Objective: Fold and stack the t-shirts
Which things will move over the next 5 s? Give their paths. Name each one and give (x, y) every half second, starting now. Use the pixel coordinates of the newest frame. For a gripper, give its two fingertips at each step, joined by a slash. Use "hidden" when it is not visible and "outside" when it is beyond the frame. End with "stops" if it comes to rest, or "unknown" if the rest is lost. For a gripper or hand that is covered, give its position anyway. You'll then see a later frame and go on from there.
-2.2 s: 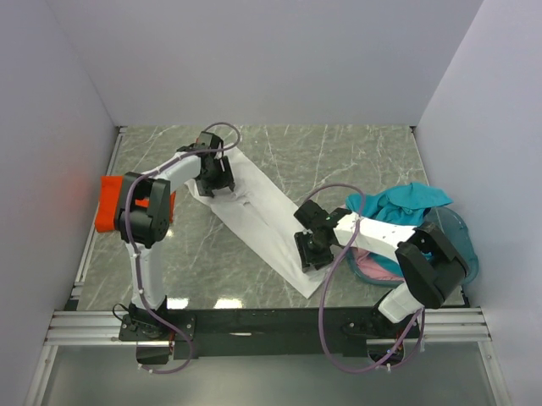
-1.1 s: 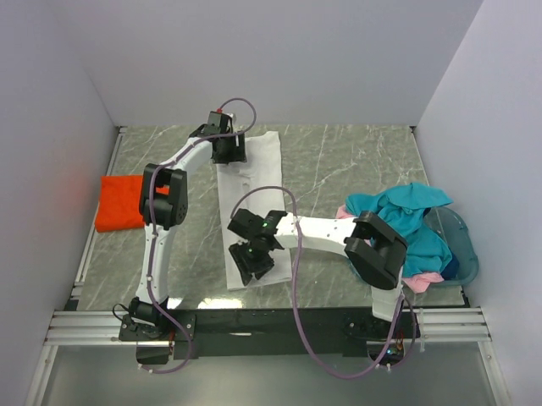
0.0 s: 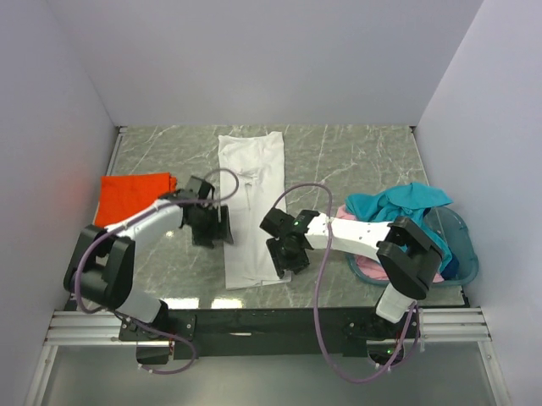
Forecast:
robot's left gripper: (214, 245)/(232, 241) (221, 270)/(240, 266) (223, 277)/(236, 275) (233, 284)/(235, 284) (234, 284)/(235, 284) (235, 284)/(235, 284) (229, 285)/(234, 284) (222, 288)/(233, 285) (235, 290)/(235, 290) (230, 291)/(230, 291) (227, 276)/(227, 276)
robot's right gripper: (281, 276)/(294, 272) (285, 278)/(293, 276) (287, 279)/(294, 278) (291, 279)/(291, 279) (296, 280)/(299, 280) (303, 279)/(309, 278) (299, 272)/(306, 271) (292, 277)/(301, 276) (294, 280)/(294, 280) (294, 289)/(294, 289) (290, 278)/(290, 278)

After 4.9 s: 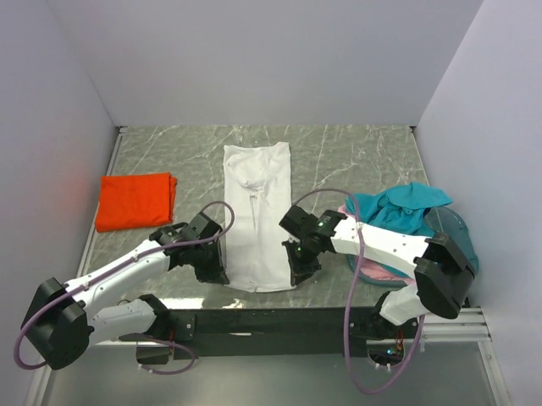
white t-shirt: (257, 218) (256, 204) (257, 197) (257, 190) stops
robot's left gripper: (227, 282)/(227, 282) (224, 249)/(224, 249) (230, 213)/(230, 213) (230, 186)/(230, 186) (224, 187)/(234, 181) (215, 194)/(230, 185) (219, 227)/(233, 220) (221, 231)/(234, 225) (225, 232)/(232, 229) (229, 226)/(229, 226) (221, 225)/(221, 225)
robot's right gripper: (293, 284)/(293, 284) (286, 251)/(286, 251) (283, 219)/(283, 219) (281, 186)/(281, 186) (278, 184)/(287, 184) (281, 190)/(298, 190) (289, 224)/(303, 225) (286, 227)/(297, 227) (286, 230)/(292, 230) (290, 229)/(290, 229) (289, 224)/(289, 224)

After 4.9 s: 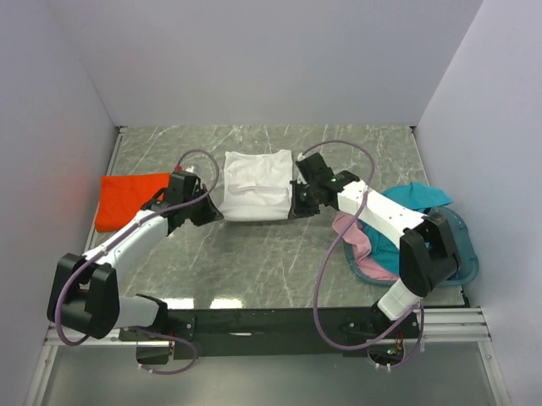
white t-shirt: (257, 186) (257, 213) (259, 222) (261, 221) (260, 216) (260, 213) stops
robot's left gripper: (222, 216)/(222, 216) (217, 248)/(217, 248) (216, 258)/(216, 258) (218, 241)/(218, 241) (223, 207)/(223, 207) (227, 199)/(227, 199) (228, 197)/(228, 197) (220, 195)/(232, 187) (213, 197)/(231, 187) (218, 212)/(235, 203) (221, 220)/(237, 211)
robot's right gripper: (290, 218)/(290, 218) (292, 255)/(292, 255) (299, 261)/(299, 261) (300, 251)/(300, 251) (300, 215)/(300, 215) (296, 196)/(296, 196) (293, 192)/(293, 192) (283, 183)/(294, 182) (281, 188)/(297, 186) (257, 218)/(271, 215) (256, 224)/(270, 221)

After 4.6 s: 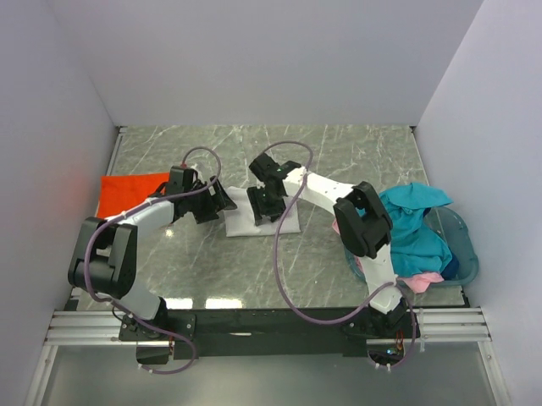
white t-shirt: (262, 210) (262, 210) (262, 210) (262, 210) (259, 210) (241, 210) (208, 210) (185, 204) (167, 197) (155, 189) (149, 183)
robot's left gripper: (219, 216)/(236, 206) (221, 219)/(237, 210) (222, 213)/(236, 204) (227, 210)/(232, 206) (233, 208)/(233, 208) (207, 205)/(207, 205) (176, 199)/(176, 199) (159, 186)/(159, 186) (148, 171)/(148, 171) (137, 165)/(137, 165) (129, 161)/(129, 161)
robot's right gripper: (257, 224)/(271, 221) (256, 224)/(270, 221) (256, 224)/(270, 221) (255, 224)/(269, 221) (255, 224)/(269, 221) (259, 223)/(275, 220) (268, 227)/(285, 223) (270, 231)/(287, 227) stops

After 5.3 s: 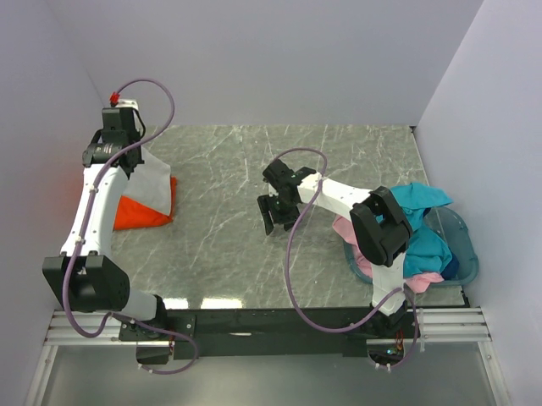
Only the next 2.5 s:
white t-shirt: (146, 182) (145, 188) (138, 193) (130, 199) stops
robot's left gripper: (125, 158)/(125, 158) (121, 167)/(121, 167) (106, 179)/(106, 179) (89, 185)/(110, 180) (97, 173)/(123, 164) (203, 189)/(229, 186)
robot's right gripper: (268, 233)/(284, 230) (271, 240)/(287, 236) (271, 241)/(288, 237) (271, 241)/(288, 237) (272, 238)/(289, 234) (285, 217)/(303, 215)

